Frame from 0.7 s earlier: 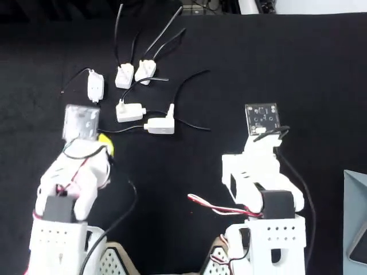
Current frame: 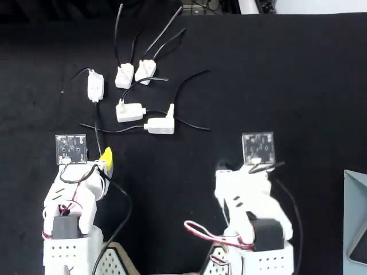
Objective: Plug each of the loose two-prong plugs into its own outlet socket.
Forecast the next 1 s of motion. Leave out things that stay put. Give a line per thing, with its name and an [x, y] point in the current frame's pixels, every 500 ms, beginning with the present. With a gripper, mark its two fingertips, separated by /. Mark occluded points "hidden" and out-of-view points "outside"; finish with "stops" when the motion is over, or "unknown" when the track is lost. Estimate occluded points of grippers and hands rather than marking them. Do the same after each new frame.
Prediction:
left gripper: [108, 148]/[86, 159] [110, 165]/[90, 172] [112, 179]/[94, 183]
right gripper: [247, 170]/[227, 164] [239, 179]/[227, 178] [236, 184]/[227, 184]

